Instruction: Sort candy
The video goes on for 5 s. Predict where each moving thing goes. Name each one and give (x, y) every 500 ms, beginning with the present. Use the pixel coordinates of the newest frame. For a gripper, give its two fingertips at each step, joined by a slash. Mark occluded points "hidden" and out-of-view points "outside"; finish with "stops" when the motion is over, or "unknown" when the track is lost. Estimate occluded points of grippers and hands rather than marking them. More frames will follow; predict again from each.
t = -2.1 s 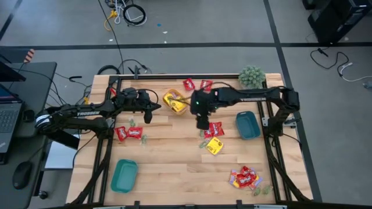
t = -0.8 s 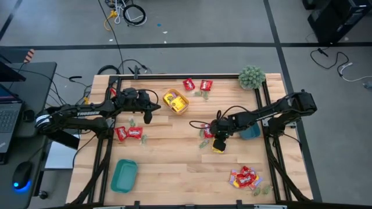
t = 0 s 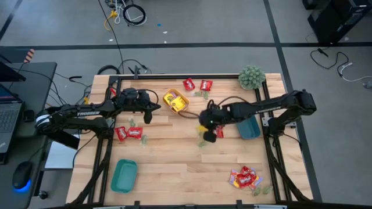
yellow candy packet: (205, 129) (193, 114) (192, 113) (192, 113) (192, 112) (192, 111) (193, 110) (193, 109) (186, 108) (181, 106) (178, 105)
robot's right gripper: (202, 125)/(202, 125) (189, 97)/(189, 97) (197, 113)/(198, 107) (194, 122)/(194, 115) (193, 120)/(193, 118) (191, 113)/(191, 113) (193, 122)/(193, 116) (193, 114)/(193, 114) (191, 112)/(191, 112) (180, 100)/(180, 100) (177, 98)/(177, 98)

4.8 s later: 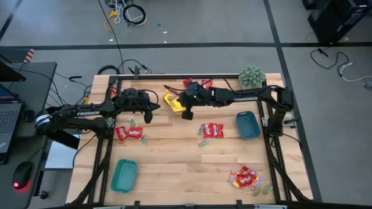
yellow candy packet: (178, 105) (177, 105) (180, 106) (183, 110) stops
yellow container: (176, 101) (176, 101) (177, 102) (185, 106) (185, 110) stops
yellow and purple candy packet: (237, 179) (237, 179) (237, 179) (237, 179) (237, 179) (237, 179) (237, 179) (237, 179) (237, 179) (236, 179) (230, 170)
robot's right gripper: (177, 100)/(177, 100) (179, 103)/(179, 103) (185, 105)/(185, 105) (183, 119)/(183, 119) (200, 128)/(200, 128) (225, 163)/(226, 161) (234, 179)/(234, 172) (232, 173)/(232, 173) (231, 173)/(230, 171) (232, 179)/(229, 169) (227, 166)/(227, 165)

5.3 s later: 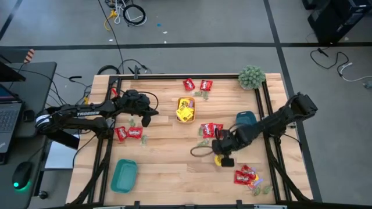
yellow and purple candy packet: (221, 159) (194, 117) (186, 109) stops
red Skittles packet: (248, 172) (248, 172) (248, 172) (248, 172) (248, 172) (248, 172) (248, 172) (242, 171) (238, 170) stops
robot's right gripper: (218, 151)/(218, 151) (195, 115)/(195, 115) (184, 109)/(184, 109) (187, 108)/(187, 108) (186, 112)/(186, 111) (216, 138)/(216, 137) (246, 164)/(247, 161) (250, 175)/(250, 175) (250, 169)/(251, 166) (250, 174)/(253, 168) (252, 172)/(252, 172)

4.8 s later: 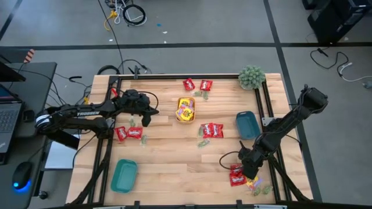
yellow and purple candy packet: (252, 180) (252, 180) (251, 181) (250, 178) (248, 171) (246, 163) hidden (187, 104) stops
robot's right gripper: (251, 174)/(253, 171) (250, 169)/(250, 169) (248, 177)/(248, 177) (252, 166)/(252, 166) (249, 160)/(252, 155) (246, 157)/(247, 155) (219, 134)/(219, 134) (187, 103)/(187, 103) (185, 105)/(186, 102) (183, 104)/(184, 98) (181, 107)/(181, 107)

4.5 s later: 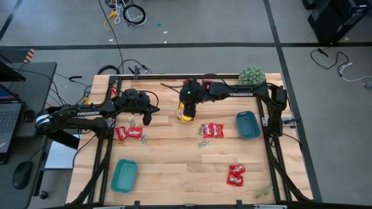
red Skittles packet: (208, 131) (208, 131) (208, 131) (208, 131) (208, 131) (208, 130) (208, 129) hidden hidden hidden (216, 111)
dark blue container: (248, 125) (248, 125) (248, 125) (248, 125) (248, 125) (248, 125) (248, 125) (248, 125) (241, 127) (231, 123) (223, 114)
robot's left gripper: (160, 110)/(160, 110) (160, 109)/(160, 110) (160, 109)/(160, 109) (160, 109)/(160, 109) (160, 109)/(160, 109) (160, 109)/(160, 109) (160, 109)/(160, 109) (160, 109)/(160, 109) (160, 109)/(160, 109) (151, 122)/(152, 122) (140, 127)/(140, 127)
robot's right gripper: (183, 104)/(184, 98) (181, 107)/(181, 107) (181, 109)/(181, 109) (182, 108)/(182, 107) (207, 133)/(208, 127) (212, 134)/(213, 128) (211, 130)/(211, 130) (243, 121)/(243, 121) (245, 126)/(245, 126) (231, 127)/(231, 127) (219, 115)/(219, 115)

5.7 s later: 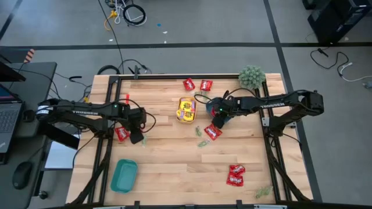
dark blue container: (219, 111) (219, 111) (219, 111) (218, 111) (214, 109) (212, 109) stops
red Skittles packet: (135, 133) (136, 132) hidden (167, 118) (177, 114) (196, 112) (207, 112) (209, 113) stops
robot's left gripper: (138, 131)/(140, 135) (137, 129)/(140, 137) (145, 130)/(145, 131) (168, 120)/(168, 121) (182, 115)/(183, 115) (203, 114)/(203, 115) (214, 112)/(214, 112) (213, 114)/(213, 118) (214, 106)/(214, 108) (196, 104)/(196, 104) (177, 102)/(177, 102)
robot's right gripper: (215, 116)/(219, 110) (214, 118)/(218, 110) (216, 115)/(218, 110) (235, 114)/(236, 113) (226, 121)/(226, 121) (223, 120)/(223, 120) (231, 114)/(231, 114) (231, 113)/(231, 113) (230, 113)/(230, 113) (219, 129)/(219, 129) (213, 139)/(217, 130)

